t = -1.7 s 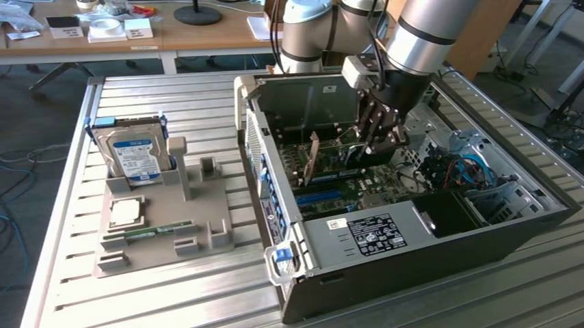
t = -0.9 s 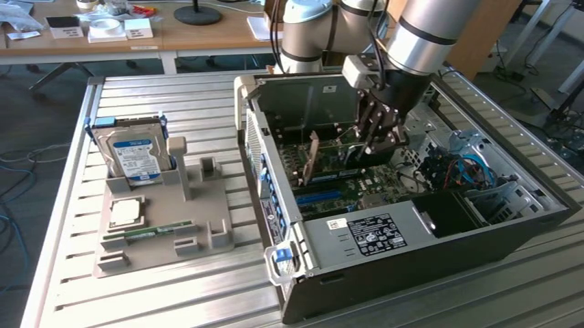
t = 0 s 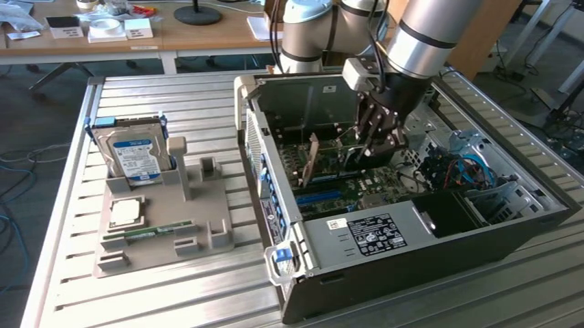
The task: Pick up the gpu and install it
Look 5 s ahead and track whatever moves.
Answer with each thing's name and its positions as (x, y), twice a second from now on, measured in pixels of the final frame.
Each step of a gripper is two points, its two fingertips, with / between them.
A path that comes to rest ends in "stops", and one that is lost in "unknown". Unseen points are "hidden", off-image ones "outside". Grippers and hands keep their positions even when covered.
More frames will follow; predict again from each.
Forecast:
graphics card with metal bracket: (348, 160) (347, 163) (346, 165) (345, 166) (344, 167) (343, 167) (342, 168) (340, 168) stops
gripper: (359, 154)/(362, 161) (357, 158)/(361, 165) (357, 160)/(360, 167) (357, 160)/(360, 167) (356, 161)/(360, 168) (355, 161)/(359, 168) (355, 161)/(358, 168) (351, 161)/(355, 169) stops

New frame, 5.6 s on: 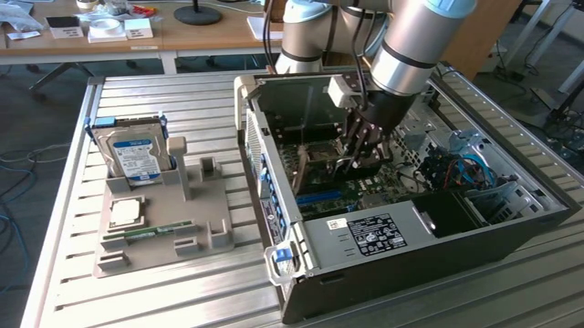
graphics card with metal bracket: (336, 171) (335, 172) (334, 174) (333, 175) (331, 176) (330, 176) (328, 177) (327, 178) stops
gripper: (347, 165)/(351, 172) (346, 166)/(350, 173) (345, 168)/(348, 175) (344, 169)/(347, 176) (342, 170)/(346, 177) (341, 171)/(344, 178) (340, 172)/(344, 179) (340, 173)/(343, 180) stops

